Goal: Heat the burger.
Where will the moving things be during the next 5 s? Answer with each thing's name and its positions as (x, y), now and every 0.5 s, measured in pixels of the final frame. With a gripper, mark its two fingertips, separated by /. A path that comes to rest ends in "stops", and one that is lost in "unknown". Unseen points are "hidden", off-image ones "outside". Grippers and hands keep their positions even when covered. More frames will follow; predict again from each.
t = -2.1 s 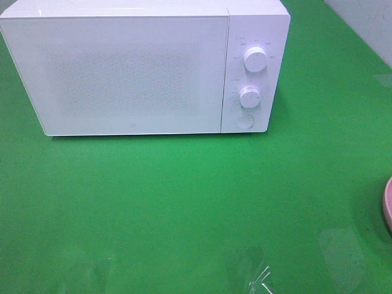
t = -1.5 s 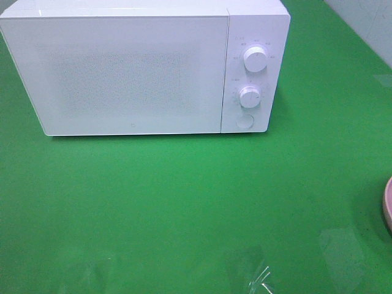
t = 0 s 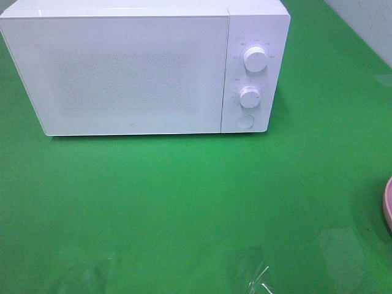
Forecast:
black robot gripper: outside outside outside (364, 80)/(370, 80) (333, 99)/(339, 100) (308, 108)/(315, 109) (280, 113)/(286, 115) (268, 114)/(274, 116) (270, 112)/(276, 116) (278, 124)/(278, 130) (270, 144)/(270, 150)

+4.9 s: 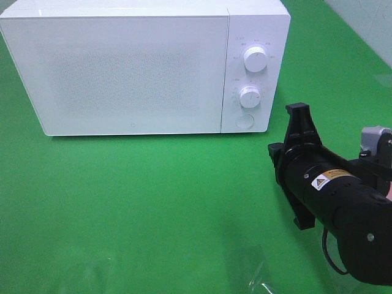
white microwave door: (119, 75) (119, 75) (119, 75) (119, 75) (119, 75) (119, 75) (119, 75) (119, 75) (94, 99) (61, 129) (35, 153)
black robot gripper: (273, 146)/(273, 152) (260, 139)/(260, 144) (252, 132)/(252, 137) (247, 125)/(247, 130) (245, 119)/(245, 125) stops

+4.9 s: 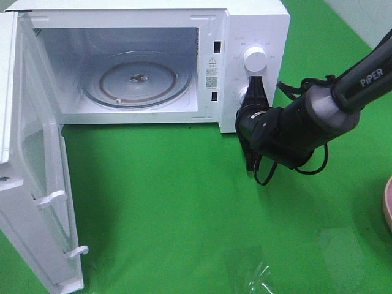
black robot gripper: (244, 118)/(244, 124) (237, 125)/(238, 131) (225, 138)/(228, 143) (253, 165)/(260, 168) (326, 197)/(336, 196) (330, 180)/(353, 181) (375, 206)/(391, 197) (386, 217)/(391, 201) (372, 236)/(391, 214) (368, 246)/(391, 222) (385, 241)/(391, 226)

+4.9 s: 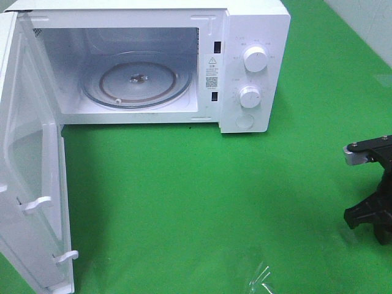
pink plate: hidden hidden hidden hidden hidden (391, 168) (391, 172) (376, 180) (349, 187) (312, 191) (268, 186)
burger: hidden hidden hidden hidden hidden hidden (391, 156) (378, 162) (351, 167) (306, 166) (250, 156)
black robot gripper: (383, 242)/(391, 225) (391, 238)/(391, 228) (391, 234)/(391, 228) (391, 227)/(391, 221) (391, 211)/(391, 205) (391, 209)/(391, 203) (388, 211)/(390, 204) (379, 211)/(381, 200) (368, 204)/(371, 191) (340, 194)/(342, 180) (296, 182)/(296, 168)

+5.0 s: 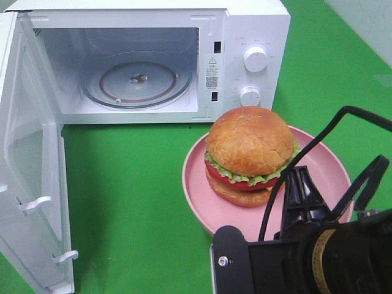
pink plate: (268, 186) (213, 186) (219, 182) (216, 177) (210, 178) (196, 165) (179, 143) (163, 124) (149, 111) (142, 103) (141, 100)
burger: (250, 156) (193, 156) (197, 156) (197, 153) (191, 154) (179, 141) (165, 119) (151, 101) (138, 89) (130, 82) (126, 78)
black robot gripper: (296, 182)/(296, 168) (244, 182)/(243, 169) (249, 167)/(248, 154) (253, 156)/(252, 143) (250, 154)/(249, 141) (234, 141)/(233, 128) (210, 119)/(210, 107) (190, 101)/(189, 90) (174, 88)/(174, 77) (165, 83)/(164, 73) (161, 84)/(161, 76)

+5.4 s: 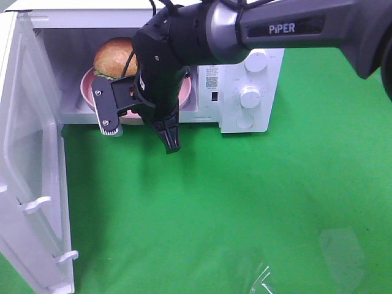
pink plate: (136, 91) (137, 83) (137, 74) (135, 67) (135, 72) (136, 77) stops
burger: (123, 67) (124, 60) (124, 53) (123, 49) (124, 54) (125, 59) (126, 62) stops
black robot gripper: (158, 78)/(157, 70) (160, 73)/(159, 65) (160, 68)/(160, 60) (161, 66)/(160, 58) (162, 73)/(161, 60) (162, 80)/(162, 63) (167, 88)/(166, 64) (165, 116)/(165, 54) (177, 128)/(185, 48) (197, 140)/(215, 51) (215, 157)/(246, 70)

